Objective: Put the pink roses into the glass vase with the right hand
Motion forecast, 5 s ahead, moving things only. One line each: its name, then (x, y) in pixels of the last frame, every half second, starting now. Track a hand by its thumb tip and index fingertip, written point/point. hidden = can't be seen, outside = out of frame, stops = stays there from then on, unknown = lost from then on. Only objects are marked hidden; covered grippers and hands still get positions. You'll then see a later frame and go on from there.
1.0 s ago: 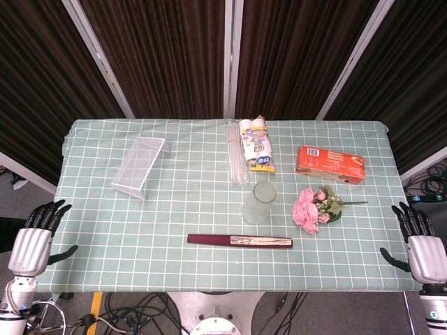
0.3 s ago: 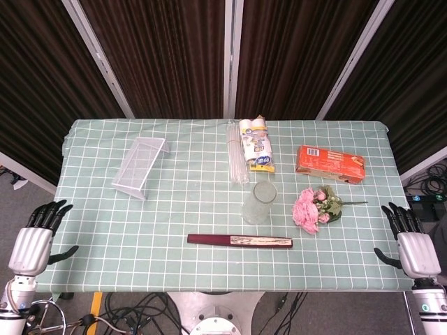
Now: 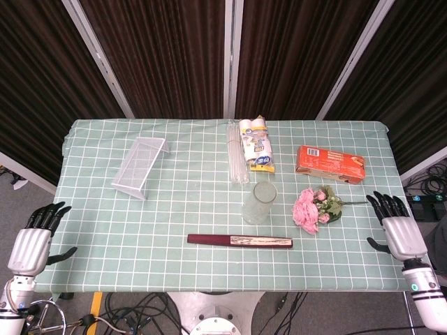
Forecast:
pink rose bouquet: (318, 209) (318, 209) (318, 209) (318, 209) (321, 210) (328, 199) (328, 174) (317, 166) (300, 170) (285, 174) (279, 183)
right robot hand: (367, 238)/(367, 195) (342, 228)/(332, 186) (326, 223)/(314, 182) (320, 223)/(307, 184) (319, 220)/(309, 190) (330, 209)/(321, 183) (340, 183)/(321, 158) (320, 173)/(304, 144) (302, 178)/(287, 149) (288, 183)/(275, 156) (286, 192)/(269, 151)

